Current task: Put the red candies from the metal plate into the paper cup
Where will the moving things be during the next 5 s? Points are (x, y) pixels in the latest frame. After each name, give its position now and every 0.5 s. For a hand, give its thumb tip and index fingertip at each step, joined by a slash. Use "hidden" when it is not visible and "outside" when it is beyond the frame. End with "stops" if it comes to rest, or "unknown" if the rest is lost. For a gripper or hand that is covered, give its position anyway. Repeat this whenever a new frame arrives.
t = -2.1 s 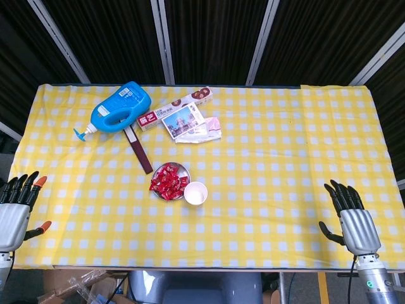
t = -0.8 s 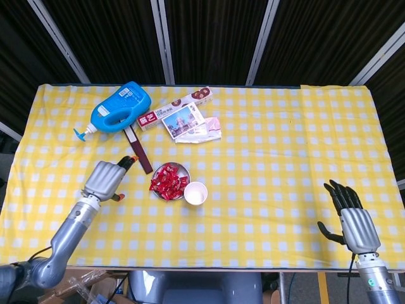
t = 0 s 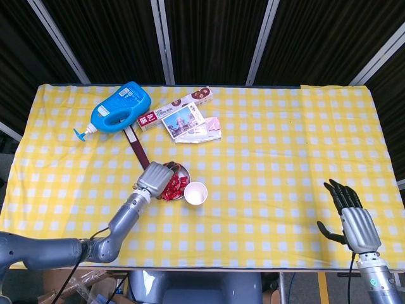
red wrapped candy: (172, 172) (173, 179) (175, 174) (191, 170) (211, 167) stops
red wrapped candy: (166, 196) (163, 196) (153, 201) (153, 203) (153, 203) hidden (153, 203) hidden (153, 203) stops
red wrapped candy: (170, 179) (171, 183) (170, 181) (173, 174) (184, 176) (199, 189) (199, 195) stops
red wrapped candy: (163, 187) hidden hidden hidden hidden hidden (191, 198) stops
left robot hand: (161, 197)/(178, 168) (161, 197)/(175, 175) (161, 189)/(171, 175) (168, 180)/(175, 168) (180, 180)/(185, 170) (193, 192)/(203, 177) (189, 192)/(202, 172) (183, 175)/(193, 154) (187, 168)/(197, 145) (198, 171)/(208, 151) (207, 174)/(215, 158)

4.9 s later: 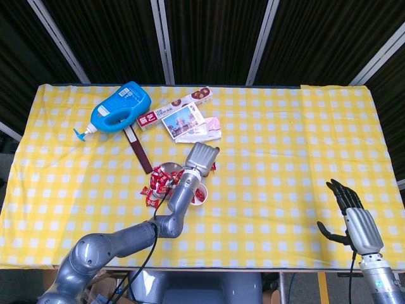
red wrapped candy: (211, 167) (211, 167) (211, 161) (209, 166) (199, 189) (197, 193) stops
left robot hand: (207, 174)/(215, 156) (208, 172)/(212, 163) (208, 166)/(212, 158) (206, 171)/(211, 162) (193, 196)/(202, 186) (191, 199)/(202, 184) (147, 198)/(158, 177) (132, 195)/(135, 184) (139, 195)/(142, 184) (144, 198)/(147, 191) (141, 197)/(143, 190)

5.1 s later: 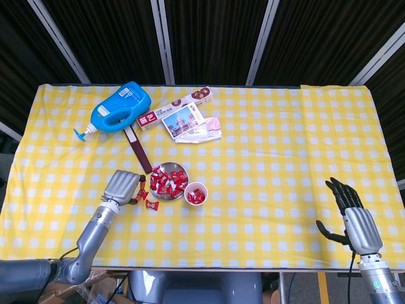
red wrapped candy: (152, 205) (152, 205) hidden (152, 205) (152, 205) (152, 205) (154, 206) (157, 208) (162, 204) (183, 193) (197, 191)
red wrapped candy: (142, 193) (165, 185) (193, 189) (196, 194) stops
left robot hand: (140, 197)/(142, 189) (162, 189)/(165, 181) (189, 192)/(195, 182) (179, 200)/(187, 185) (145, 206)/(153, 189) (145, 210)/(147, 201) (148, 210)/(150, 202) (153, 210)/(155, 203) (157, 206)/(159, 199) (178, 195)/(181, 187) (193, 195)/(197, 185)

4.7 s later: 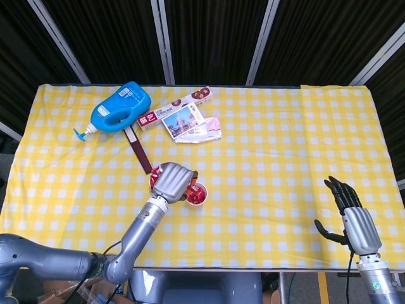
red wrapped candy: (156, 171) (156, 171) hidden hidden hidden hidden hidden hidden (170, 175) (184, 182) (197, 189)
left robot hand: (189, 192)/(192, 184) (195, 197)/(201, 186) (178, 189)/(184, 171) (166, 191)/(175, 168) (159, 193)/(170, 167) (161, 195)/(170, 172) (165, 195)/(171, 179) (166, 189)/(171, 176) (167, 182)/(172, 170) (182, 188)/(188, 176) (193, 194)/(200, 184)

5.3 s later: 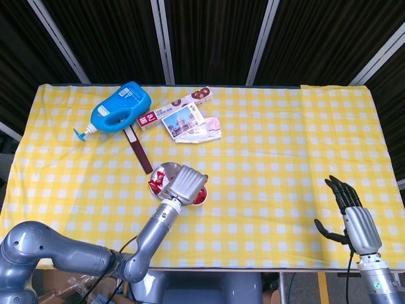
red wrapped candy: hidden hidden (182, 175) (182, 175) (182, 175) (182, 179) (180, 181) (178, 181) (178, 181) (175, 184) (174, 178)
left robot hand: (195, 196)/(203, 186) (195, 202)/(208, 182) (177, 191)/(189, 167) (161, 189)/(171, 165) (170, 191)/(182, 170) (171, 194)/(184, 175) (170, 193)/(182, 175) (167, 193)/(178, 175) (167, 193)/(177, 177) (168, 193)/(175, 181) (168, 184)/(175, 172)

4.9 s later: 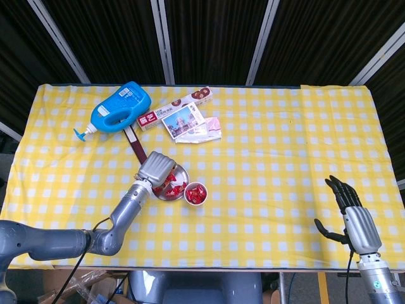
red wrapped candy: (171, 178) (186, 179) (204, 192) (204, 193) (203, 191) (195, 184) stops
left robot hand: (166, 183)/(172, 172) (178, 186)/(187, 174) (197, 199)/(205, 186) (197, 200)/(207, 186) (195, 193)/(205, 178) (196, 188)/(208, 168) (194, 188)/(206, 168) (161, 187)/(170, 170) (149, 191)/(155, 177) (152, 191)/(157, 178) (158, 192)/(163, 179)

